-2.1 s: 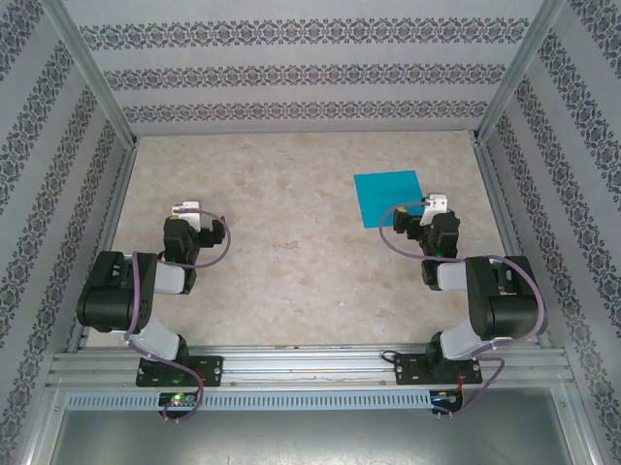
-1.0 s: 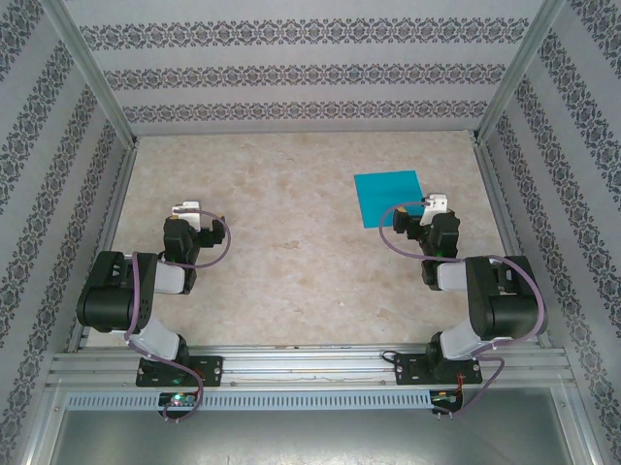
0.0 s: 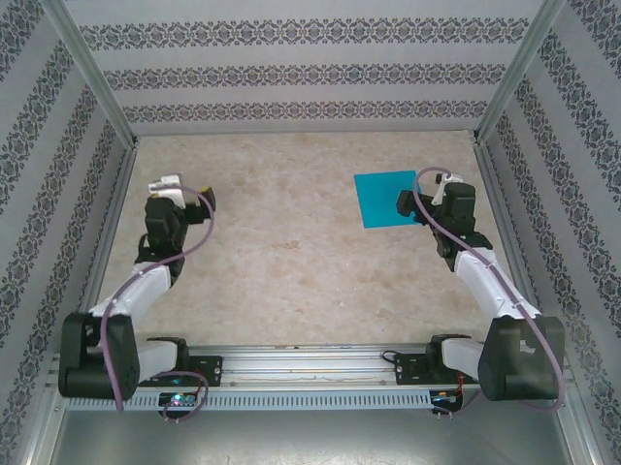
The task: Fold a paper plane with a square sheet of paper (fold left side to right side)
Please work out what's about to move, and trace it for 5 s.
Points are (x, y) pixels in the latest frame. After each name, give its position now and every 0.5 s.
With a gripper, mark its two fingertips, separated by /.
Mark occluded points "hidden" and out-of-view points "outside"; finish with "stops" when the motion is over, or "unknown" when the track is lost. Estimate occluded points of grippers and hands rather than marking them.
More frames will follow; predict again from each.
blue square paper: (391, 199) (391, 199) (391, 199) (385, 205) (356, 234) (340, 252) stops
robot's left gripper: (169, 194)/(204, 190) (193, 221)/(219, 205) (204, 237)/(227, 219) (205, 240)/(227, 221) (206, 240)/(227, 221) (215, 244)/(233, 227) (264, 250)/(277, 241) (305, 253)/(310, 250) (312, 255)/(316, 252) stops
robot's right gripper: (406, 195)/(438, 204) (369, 193)/(393, 207) (363, 177)/(386, 194) (357, 188)/(379, 208) (328, 216)/(352, 236) (308, 233)/(332, 253) (322, 220)/(352, 234) (346, 232)/(378, 234) (339, 238)/(370, 238) stops

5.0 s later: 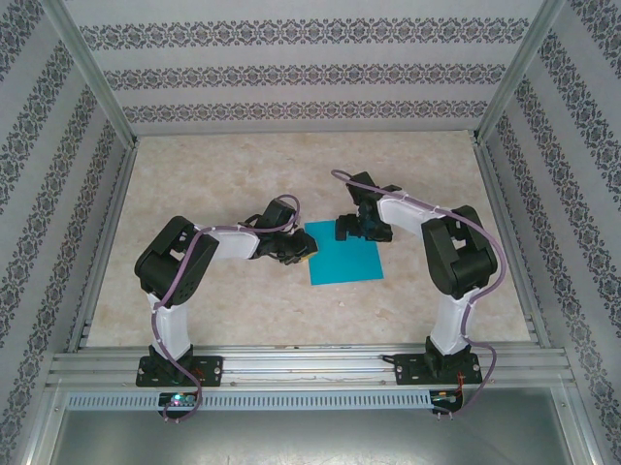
blue square paper: (343, 252) (340, 250) (335, 248) (334, 240) (343, 214) (329, 195) (318, 200) (322, 212) (311, 251) stops
robot's left gripper: (312, 255)/(317, 252) (312, 255)/(317, 252) (312, 254)/(318, 251) (285, 228)/(298, 219) (265, 204)/(281, 196) (286, 189)/(292, 186) (301, 191)/(302, 191) (301, 208)/(302, 207) (291, 248)/(291, 247) (289, 252)/(291, 251) (295, 247)/(305, 243)
robot's right gripper: (344, 237)/(375, 239) (336, 240)/(367, 241) (336, 243)/(355, 244) (339, 233)/(346, 235) (340, 201)/(343, 202) (328, 188)/(329, 187) (324, 181)/(326, 181) (341, 192)/(353, 196) (350, 236)/(354, 238) (341, 252)/(341, 252) (340, 252)/(341, 252)

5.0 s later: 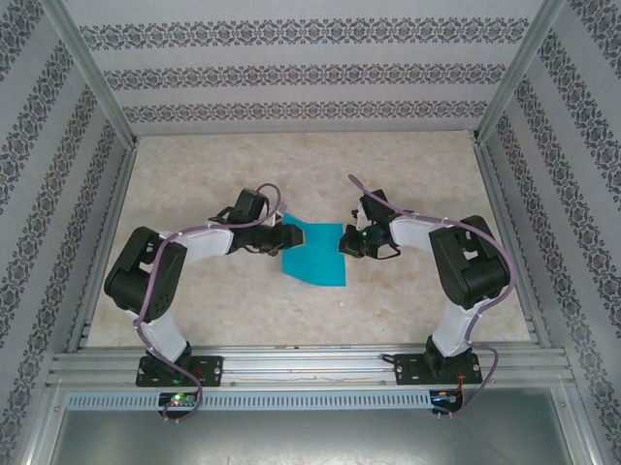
blue square paper: (313, 252) (323, 250) stops
robot's left gripper: (295, 248)/(305, 243) (313, 242)/(326, 238) (318, 247)/(324, 245) (317, 250)/(319, 250) (317, 250)/(319, 250) (317, 250)/(319, 250) (309, 245)/(320, 242) (303, 251)/(318, 248) (307, 253)/(320, 250) stops
robot's right gripper: (340, 252)/(341, 252) (340, 251)/(340, 251) (339, 250)/(339, 251) (340, 249)/(341, 249) (341, 238)/(350, 243) (328, 245)/(336, 249) (331, 248)/(332, 249) (334, 249)/(335, 249) (335, 250)/(335, 250) (334, 249)/(340, 251) (354, 234)/(365, 239)

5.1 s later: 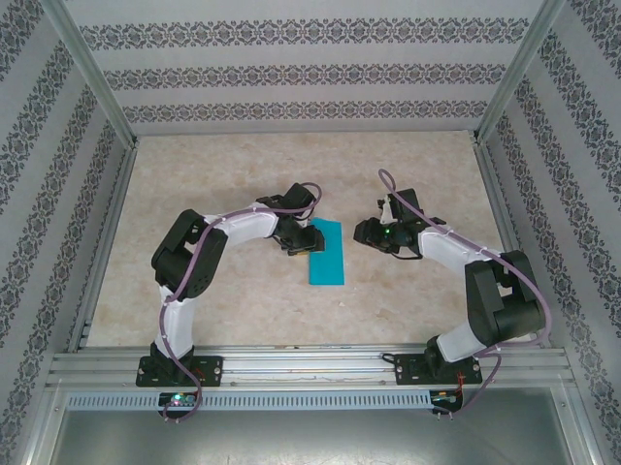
robot's left gripper: (307, 254)/(320, 252) (307, 254)/(321, 253) (307, 254)/(321, 253) (307, 254)/(322, 253) (307, 255)/(322, 253) (307, 255)/(322, 253) (307, 255)/(322, 253) (307, 255)/(322, 253) (307, 255)/(322, 253) (302, 253)/(322, 251) (321, 244)/(323, 244)
robot's right gripper: (356, 236)/(367, 241) (359, 239)/(370, 244) (359, 239)/(370, 244) (359, 239)/(370, 244) (358, 240)/(370, 245) (356, 244)/(367, 249) (354, 246)/(364, 251) (339, 250)/(342, 252) (336, 255)/(337, 256) stops

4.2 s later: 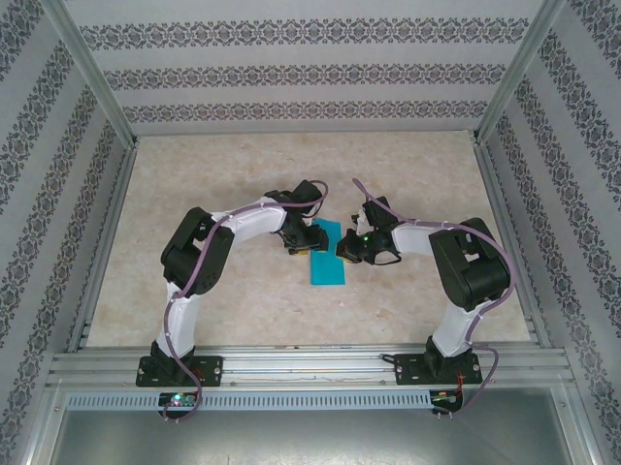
robot's left gripper: (307, 254)/(323, 253) (304, 244)/(315, 243) (324, 249)/(326, 249) (317, 258)/(319, 258) (311, 259)/(312, 259) (306, 255)/(307, 255) (320, 257)/(320, 257) (320, 257)/(320, 257) (319, 257)/(320, 257) (319, 258)/(319, 257) (314, 270)/(314, 270)
robot's right gripper: (336, 256)/(337, 256) (337, 256)/(337, 256) (337, 256)/(337, 256) (337, 256)/(337, 256) (337, 256)/(338, 257) (337, 256)/(338, 256) (337, 256)/(338, 256) (337, 254)/(338, 254) (323, 243)/(324, 243) stops

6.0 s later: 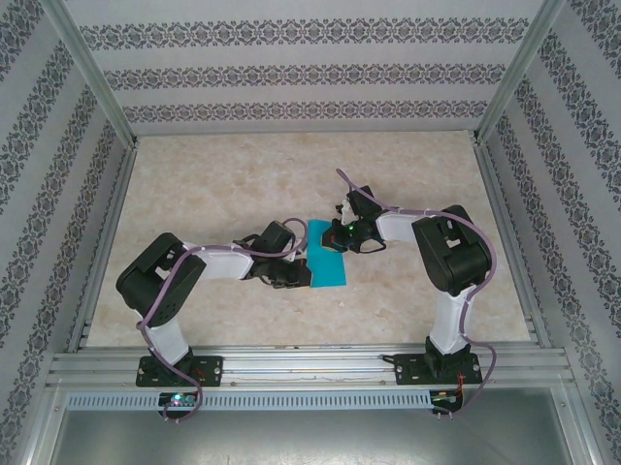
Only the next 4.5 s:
robot's left gripper: (310, 285)/(311, 285) (306, 293)/(307, 292) (316, 259)/(317, 259) (317, 264)/(317, 264) (317, 264)/(317, 264) (317, 264)/(317, 264) (319, 262)/(320, 262) (321, 255)/(321, 255) (318, 254)/(318, 254) (311, 241)/(312, 241)
robot's right gripper: (324, 246)/(324, 246) (324, 246)/(324, 246) (324, 246)/(324, 246) (324, 245)/(324, 245) (333, 250)/(333, 251) (329, 274)/(329, 274) stops

